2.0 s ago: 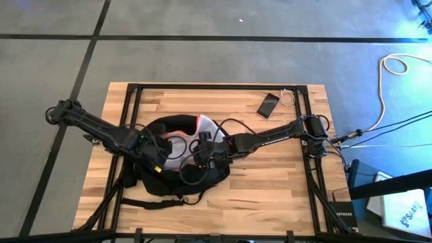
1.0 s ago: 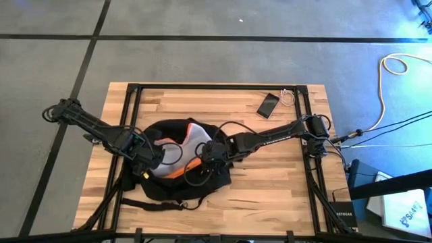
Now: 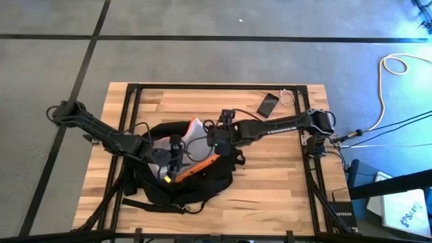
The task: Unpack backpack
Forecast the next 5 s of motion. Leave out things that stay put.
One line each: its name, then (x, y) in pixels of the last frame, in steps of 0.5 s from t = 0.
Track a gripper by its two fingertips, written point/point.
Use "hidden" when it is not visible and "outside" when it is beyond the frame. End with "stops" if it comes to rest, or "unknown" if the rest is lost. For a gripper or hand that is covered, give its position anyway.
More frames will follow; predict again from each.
robot's right gripper: (217, 134)/(220, 122) (218, 142)/(220, 131) (216, 136)/(217, 130) (217, 126)/(217, 126) (222, 114)/(222, 114) (217, 141)/(218, 139) (216, 143)/(216, 130) (220, 141)/(218, 125) (220, 127)/(220, 114) (222, 114)/(224, 105) (224, 112)/(232, 103)

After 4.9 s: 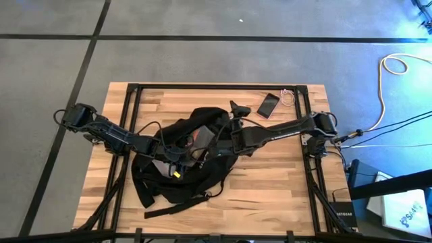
white mesh pouch with orange trim: (184, 153) (184, 153) (184, 152) (183, 153) (182, 153) (181, 154) (180, 155) (179, 155) stops
robot's left gripper: (195, 162)/(194, 170) (195, 160)/(194, 168) (196, 155)/(195, 163) (183, 129)/(185, 138) (172, 145)/(172, 153) (173, 137)/(172, 144) (173, 129)/(174, 137) (172, 130)/(172, 138) (171, 128)/(171, 129) (168, 149)/(168, 151) (154, 151)/(156, 163)
robot's right gripper: (225, 108)/(232, 100) (230, 138)/(235, 131) (227, 138)/(232, 132) (214, 135)/(222, 124) (186, 153)/(187, 143) (186, 139)/(188, 132) (191, 145)/(192, 137) (191, 144)/(193, 136) (193, 146)/(194, 138) stops

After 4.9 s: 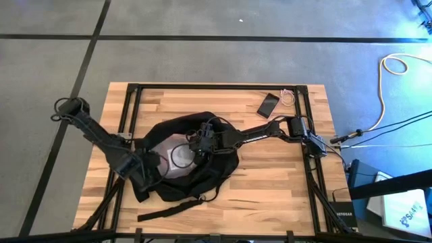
black backpack: (185, 157) (185, 157) (185, 157) (185, 157) (186, 157) (191, 163) (197, 169) (197, 171) (199, 176) (200, 179) (201, 180)
white mesh pouch with orange trim: (175, 155) (175, 155) (175, 155) (176, 155) (177, 156) (183, 162) (190, 169) (192, 170) (195, 174) (197, 177) (198, 178)
robot's left gripper: (155, 153)/(156, 163) (152, 142)/(155, 154) (154, 135)/(156, 146) (152, 129)/(156, 140) (162, 142)/(162, 142) (169, 155)/(169, 155) (170, 162)/(170, 163) (170, 167)/(170, 168) (175, 187)/(175, 187) (185, 190)/(184, 191) (185, 188)/(184, 190)
robot's right gripper: (194, 146)/(196, 139) (194, 146)/(196, 139) (194, 147)/(196, 139) (194, 147)/(196, 139) (194, 147)/(195, 139) (202, 135)/(204, 127) (209, 137)/(210, 129) (228, 133)/(231, 125) (238, 136)/(238, 128) (230, 145)/(229, 137) (221, 149)/(221, 141)

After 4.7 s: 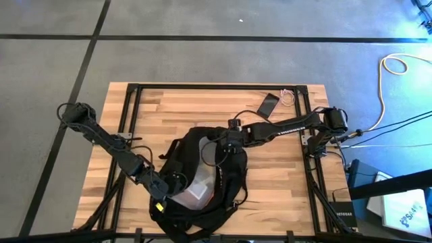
black backpack: (200, 180) (201, 180) (202, 181) (203, 181) (204, 180) (204, 179) (203, 179) (201, 179) (201, 179) (199, 178) (180, 149)
white mesh pouch with orange trim: (197, 178) (198, 178) (199, 179) (199, 179) (200, 178) (200, 178) (198, 178) (196, 178) (196, 178) (194, 178) (175, 150)
robot's left gripper: (185, 189)/(185, 190) (185, 188)/(184, 190) (185, 193)/(184, 195) (189, 186)/(186, 193) (182, 179)/(176, 194) (177, 186)/(171, 201) (178, 182)/(172, 197) (173, 179)/(166, 193) (170, 187)/(162, 200) (177, 164)/(173, 178) (168, 170)/(164, 186)
robot's right gripper: (228, 145)/(228, 137) (221, 148)/(220, 140) (221, 142)/(221, 139) (222, 140)/(222, 140) (223, 133)/(223, 133) (228, 129)/(228, 129) (225, 165)/(225, 163) (227, 182)/(224, 166) (239, 210)/(234, 195) (223, 210)/(219, 196) (205, 173)/(204, 160)

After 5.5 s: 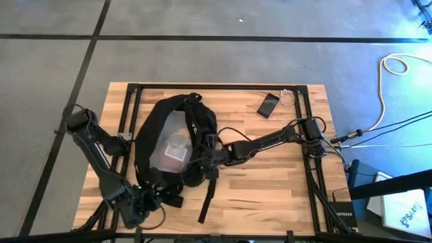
black backpack: (175, 144) (175, 144) (175, 144) (175, 144) (176, 145) (182, 148) (186, 153) (187, 153) (188, 151) stops
white mesh pouch with orange trim: (172, 144) (172, 144) (172, 144) (172, 144) (173, 144) (177, 148) (180, 153) (181, 152) (182, 150) stops
robot's left gripper: (170, 184)/(165, 197) (170, 168)/(170, 180) (168, 172)/(168, 185) (168, 172)/(168, 185) (169, 174)/(169, 187) (165, 178)/(166, 192) (166, 180)/(168, 193) (154, 165)/(160, 176) (155, 151)/(162, 162) (164, 150)/(169, 162) (166, 154)/(171, 167)
robot's right gripper: (200, 161)/(201, 148) (197, 134)/(201, 121) (203, 105)/(203, 92) (195, 108)/(195, 96) (194, 107)/(194, 101) (210, 111)/(210, 111) (225, 131)/(225, 131) (238, 135)/(238, 135) (243, 148)/(243, 148) (243, 131)/(247, 122) (237, 134)/(238, 123)

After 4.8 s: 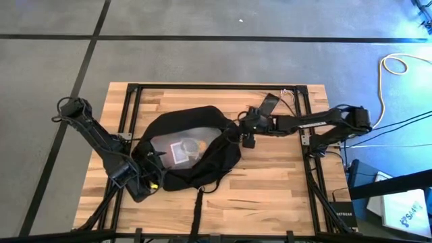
black backpack: (188, 149) (188, 149) (187, 151) (184, 154) (183, 155) stops
white mesh pouch with orange trim: (183, 148) (183, 148) (182, 150) (181, 153) (180, 155) stops
robot's left gripper: (167, 153)/(172, 166) (166, 154)/(170, 166) (171, 154)/(175, 167) (200, 143)/(203, 155) (212, 139)/(213, 151) (220, 144)/(219, 157) (227, 150)/(227, 157) (224, 155)/(224, 158) (218, 153)/(218, 153) (212, 151)/(212, 151) (205, 148)/(205, 148)
robot's right gripper: (239, 132)/(241, 121) (238, 137)/(237, 128) (235, 132)/(235, 131) (235, 144)/(235, 144) (232, 146)/(232, 145) stops

